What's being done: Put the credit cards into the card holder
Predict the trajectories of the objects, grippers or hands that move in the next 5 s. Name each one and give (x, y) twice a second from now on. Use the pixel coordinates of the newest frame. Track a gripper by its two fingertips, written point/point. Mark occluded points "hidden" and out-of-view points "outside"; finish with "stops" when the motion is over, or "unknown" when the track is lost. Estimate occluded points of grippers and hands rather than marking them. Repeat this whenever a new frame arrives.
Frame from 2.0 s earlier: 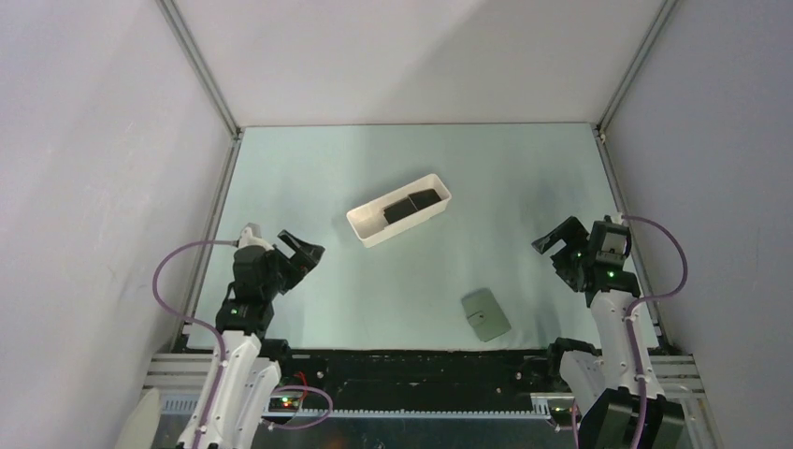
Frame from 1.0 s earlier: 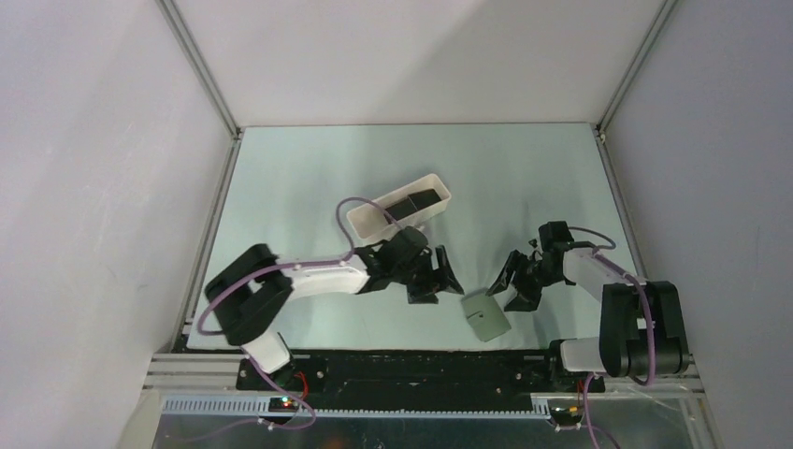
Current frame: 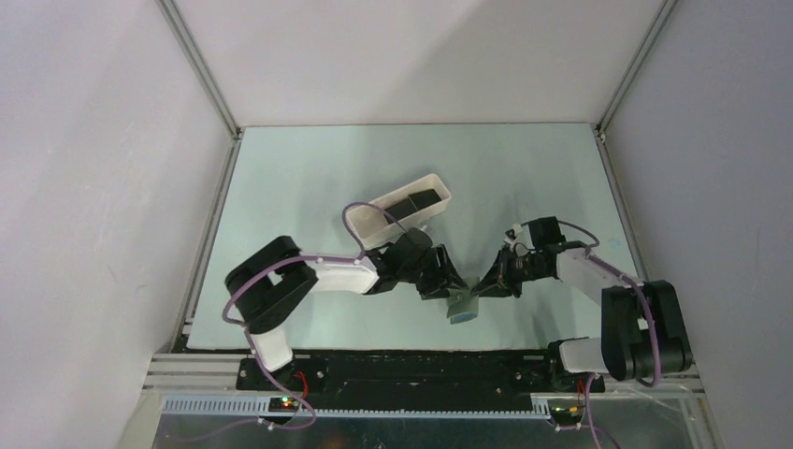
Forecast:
green card holder: (463, 306) (468, 264) (461, 238) (457, 239) (461, 252) (459, 258) (458, 264) (461, 267) (461, 270) (461, 273) (463, 276)
robot's left gripper: (452, 294)/(467, 287) (426, 274)/(446, 266) (443, 258)/(458, 257) (455, 257)/(455, 257) (457, 272)/(457, 272) (429, 253)/(450, 255) (412, 249)/(441, 261) (427, 254)/(457, 271) (429, 251)/(442, 257) (420, 250)/(446, 259) (434, 269)/(460, 280)
robot's right gripper: (472, 293)/(472, 293) (483, 257)/(483, 257) (474, 236)/(474, 236) (468, 234)/(470, 242) (463, 242)/(465, 249) (460, 248)/(460, 249) (461, 256)/(462, 256) (462, 259)/(462, 260) (461, 263)/(462, 263) stops

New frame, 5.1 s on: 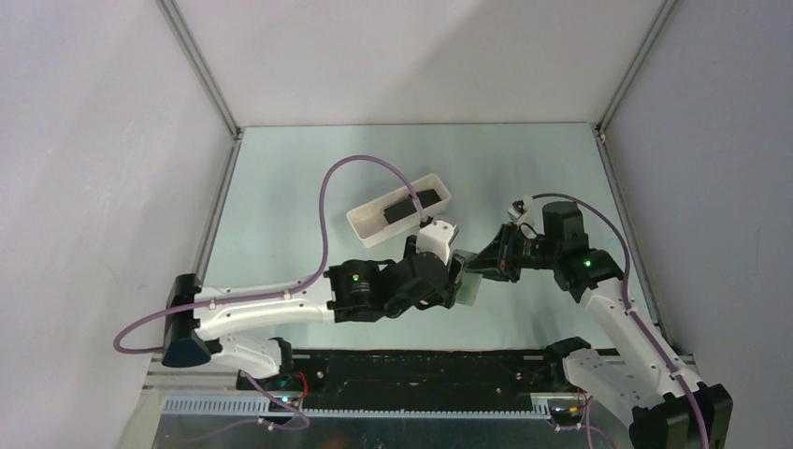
green card holder: (463, 277) (467, 277) (461, 279) (462, 281) (463, 277) (463, 278) (463, 278) (391, 258) (426, 270) (452, 305) (444, 319)
robot's left gripper: (435, 268)/(460, 280) (448, 268)/(461, 275) (435, 257)/(443, 260) (391, 260)/(414, 261) (401, 259)/(424, 257) (433, 260)/(460, 265) (433, 265)/(433, 265) (403, 248)/(403, 248) (412, 248)/(412, 248) (438, 281)/(438, 281) (448, 300)/(448, 300)
robot's right gripper: (463, 269)/(463, 270) (464, 270)/(464, 270) (464, 271)/(465, 272) (464, 274)/(465, 274) (466, 268)/(466, 269) (465, 270)/(465, 270) (465, 269)/(466, 270) (467, 255)/(482, 270) (461, 257)/(475, 267) (460, 266)/(465, 262) (467, 292)/(456, 270)

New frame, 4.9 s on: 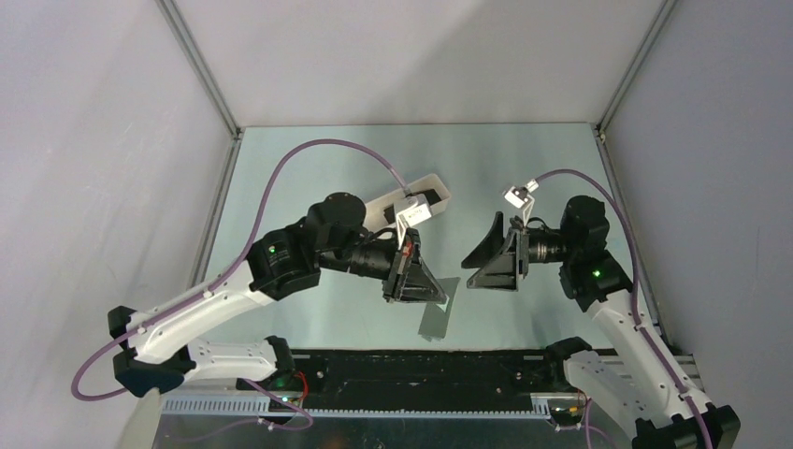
green card holder: (439, 310) (456, 340) (455, 336) (460, 335) (458, 327) (457, 329) (456, 282) (456, 267) (458, 258) (451, 251) (448, 239)
robot's left gripper: (447, 297)/(447, 297) (446, 308)/(446, 308) (443, 307)/(443, 307) (448, 307)/(448, 307) (454, 298)/(454, 298) (460, 274)/(460, 274) (422, 241)/(435, 254) (434, 249)/(443, 260) (453, 261)/(453, 261) (443, 251)/(443, 251) (427, 254)/(432, 253)
robot's right gripper: (466, 282)/(461, 264) (473, 301)/(458, 274) (476, 317)/(456, 284) (475, 318)/(455, 282) (473, 321)/(453, 289) (465, 308)/(459, 300) (463, 257)/(463, 257) (463, 243)/(463, 243) (461, 236)/(465, 237) (464, 253)/(469, 254) (458, 245)/(458, 245)

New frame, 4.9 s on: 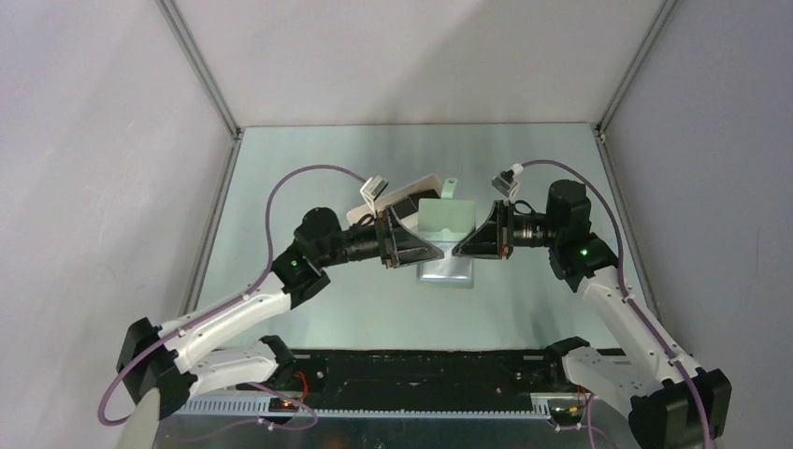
green card holder: (446, 243) (453, 230) (454, 228) (451, 223) (433, 233) (422, 253) (428, 258) (435, 264) (438, 267) (443, 261) (443, 255)
robot's left gripper: (437, 250)/(443, 250) (419, 257)/(421, 256) (429, 263)/(430, 263) (438, 261)/(438, 261) (427, 253)/(427, 253) (420, 277)/(420, 277) (430, 278)/(430, 278) (433, 292)/(433, 292) (433, 289)/(433, 289) (434, 286)/(434, 286) (437, 282)/(437, 282)
robot's right gripper: (454, 251)/(454, 251) (461, 238)/(461, 238) (461, 237)/(461, 237) (457, 239)/(457, 243) (458, 251)/(468, 258) (447, 275)/(466, 270) (430, 286)/(458, 270) (444, 264)/(465, 256) (442, 265)/(472, 254) (453, 255)/(476, 259) (445, 252)/(447, 255)

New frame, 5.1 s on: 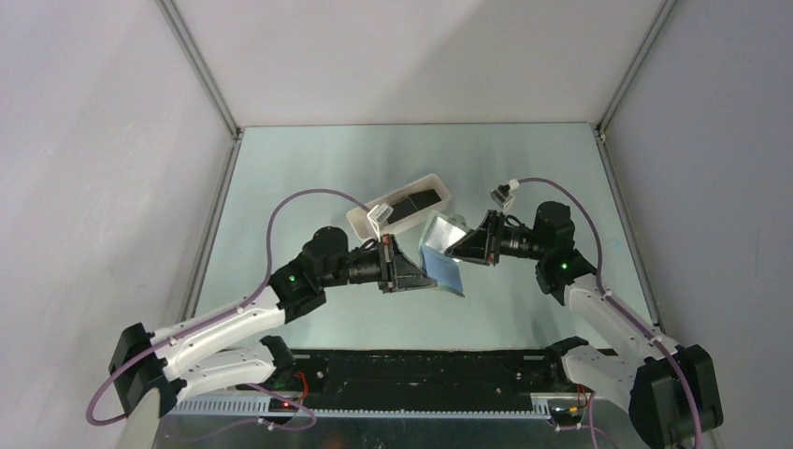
green card holder: (442, 254) (447, 258) (450, 266) (456, 258) (457, 259) (458, 260) (458, 260) (460, 258) (465, 252) (466, 255) (465, 273)
robot's left gripper: (437, 281)/(437, 281) (398, 263)/(409, 260) (425, 259)/(437, 259) (444, 273)/(444, 273) (449, 281)/(449, 281) (450, 276)/(450, 276) (447, 272)/(447, 272) (447, 274)/(447, 274) (448, 271)/(448, 272) (399, 250)/(414, 252) (387, 245)/(408, 246)
robot's right gripper: (445, 252)/(446, 253) (457, 250)/(457, 250) (459, 261)/(459, 261) (464, 251)/(464, 252) (466, 250)/(470, 260) (465, 253)/(465, 255) (474, 240)/(471, 252) (470, 248)/(466, 258) (458, 245)/(458, 245) (468, 245)/(468, 245) (464, 266)/(464, 266)

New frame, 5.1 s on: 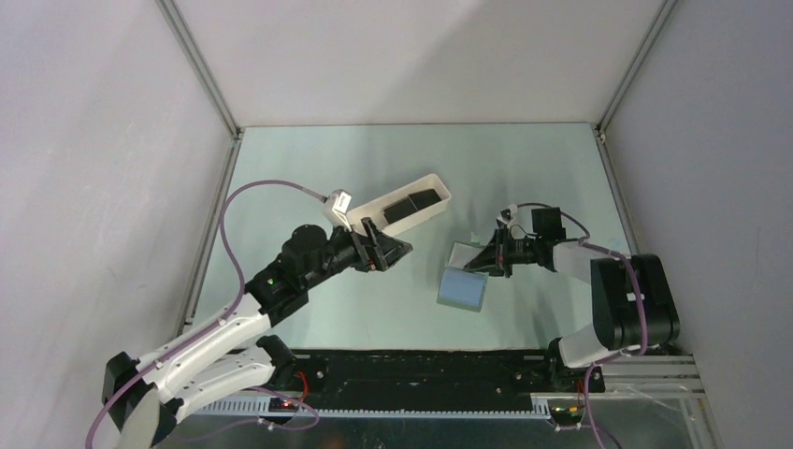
green card holder: (465, 277) (472, 281) (476, 288) stops
white rectangular tray: (399, 210) (399, 210) (399, 210) (399, 210) (399, 210) (396, 228) (392, 251) stops
black credit card: (425, 198) (425, 198) (425, 198) (425, 198) (425, 198) (424, 221) (424, 246) stops
black credit card: (400, 210) (400, 210) (400, 210) (400, 210) (400, 210) (396, 228) (393, 251) stops
robot's left gripper: (387, 243)/(409, 244) (385, 244)/(408, 245) (383, 244)/(407, 245) (355, 238)/(382, 226) (346, 229)/(359, 222) (350, 232)/(350, 232) (337, 258)/(343, 256) (350, 237)/(373, 234) (399, 238)/(408, 236) (405, 242)/(411, 240) (412, 231)/(413, 231)
robot's right gripper: (465, 268)/(465, 268) (471, 269)/(475, 274) (481, 262)/(498, 280) (488, 250)/(515, 262) (465, 253)/(491, 259) (458, 245)/(483, 250) (446, 252)/(471, 256) (443, 249)/(464, 253) (442, 232)/(455, 236) (438, 238)/(443, 239) (440, 239)/(443, 240)

